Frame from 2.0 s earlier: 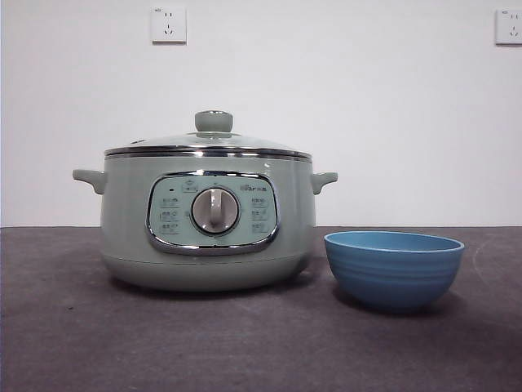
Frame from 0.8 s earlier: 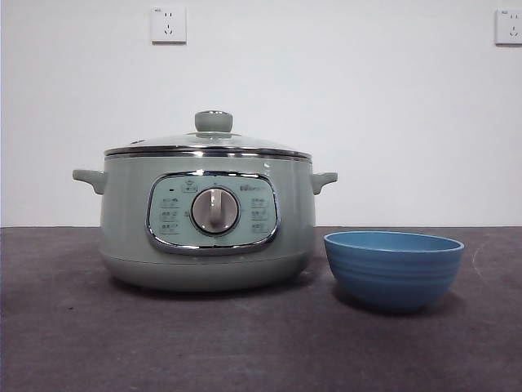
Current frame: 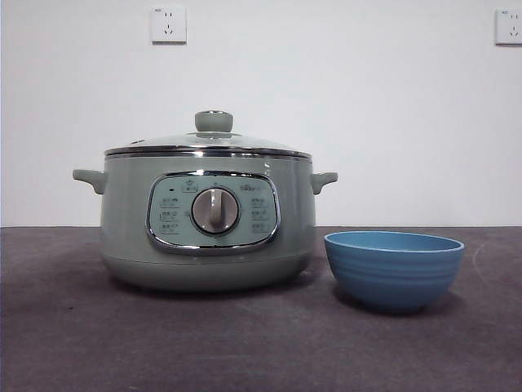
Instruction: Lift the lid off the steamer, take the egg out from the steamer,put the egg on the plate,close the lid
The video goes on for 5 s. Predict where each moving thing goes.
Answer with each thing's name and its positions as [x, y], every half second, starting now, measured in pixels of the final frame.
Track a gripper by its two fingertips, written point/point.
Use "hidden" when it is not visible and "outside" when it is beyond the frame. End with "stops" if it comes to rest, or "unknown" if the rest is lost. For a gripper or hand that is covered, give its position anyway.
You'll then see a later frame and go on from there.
left gripper: outside outside outside outside outside [153, 18]/[201, 1] [192, 84]/[239, 67] [197, 123]/[244, 114] [199, 133]/[245, 129] [206, 132]/[237, 131] [206, 132]/[237, 131]

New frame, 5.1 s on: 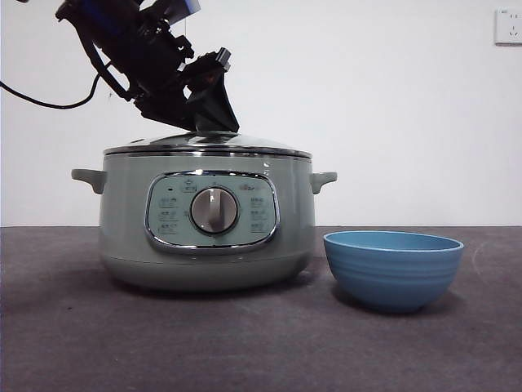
glass steamer lid with knob: [208, 140] [207, 126] [198, 80] hidden hidden hidden hidden hidden hidden hidden hidden
left gripper: [206, 132]/[237, 131] [204, 110]/[236, 108] [195, 58]/[228, 56] outside outside outside outside outside outside outside outside
right gripper: outside outside outside [306, 0]/[360, 22] [258, 28]/[317, 62] [208, 84]/[267, 116] [180, 144]/[237, 159] [175, 196]/[234, 203] [180, 218]/[231, 221] [184, 217]/[228, 220] [201, 159]/[245, 167]

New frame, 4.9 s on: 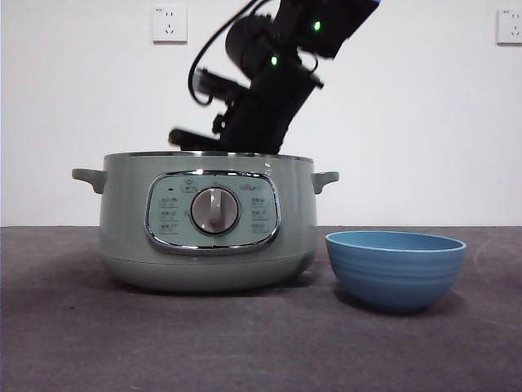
glass steamer lid with knob: hidden hidden hidden hidden hidden hidden hidden [166, 56] [187, 92] [199, 120] [204, 130]
brown egg: hidden [298, 26] [398, 98] [390, 231] [383, 258] hidden hidden hidden hidden hidden hidden
left gripper: outside outside outside outside outside outside outside [166, 34]/[201, 28] [185, 71]/[218, 69] [198, 102]/[230, 101] [203, 113]/[234, 113]
right gripper: [184, 210]/[228, 213] [271, 23]/[318, 40] [371, 101]/[422, 108] [360, 235]/[408, 237] [352, 263]/[401, 265] [348, 268]/[402, 272] [343, 157]/[401, 171] outside outside outside outside

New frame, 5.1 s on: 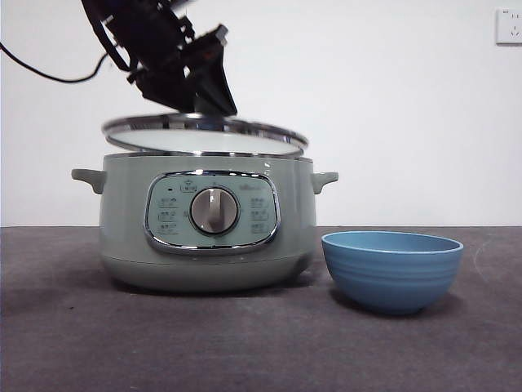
left gripper: [204, 116]/[235, 115] [210, 128]/[241, 127] [207, 132]/[238, 131] [195, 134]/[242, 133] [165, 54]/[216, 36] outside outside outside outside outside outside

